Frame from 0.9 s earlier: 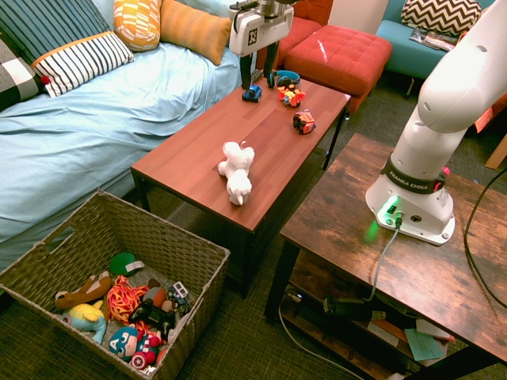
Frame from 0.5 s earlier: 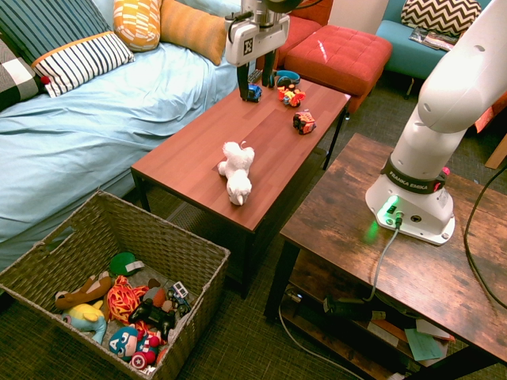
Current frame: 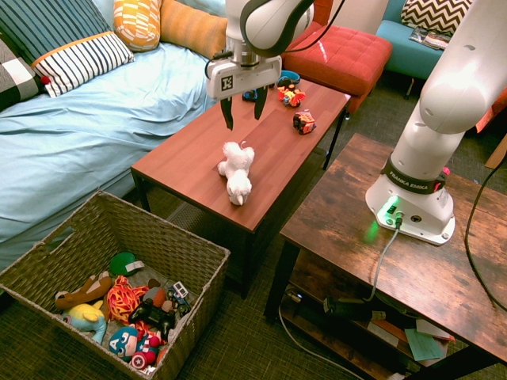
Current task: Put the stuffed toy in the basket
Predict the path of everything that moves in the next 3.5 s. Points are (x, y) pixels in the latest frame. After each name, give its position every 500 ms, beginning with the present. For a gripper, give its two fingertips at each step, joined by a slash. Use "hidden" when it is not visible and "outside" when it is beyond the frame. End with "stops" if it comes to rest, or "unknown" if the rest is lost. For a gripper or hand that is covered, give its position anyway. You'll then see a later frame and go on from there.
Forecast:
white stuffed unicorn: (237, 171) (237, 171) (240, 172) (239, 173) (242, 174) (225, 181) (187, 195) (151, 207)
gripper: (254, 119)/(230, 128) (240, 137)/(215, 143) (244, 155)/(220, 163) (240, 162)/(220, 169) (236, 170)/(225, 175) (211, 162)/(208, 163) (147, 173)/(146, 174) (129, 210)/(128, 211)

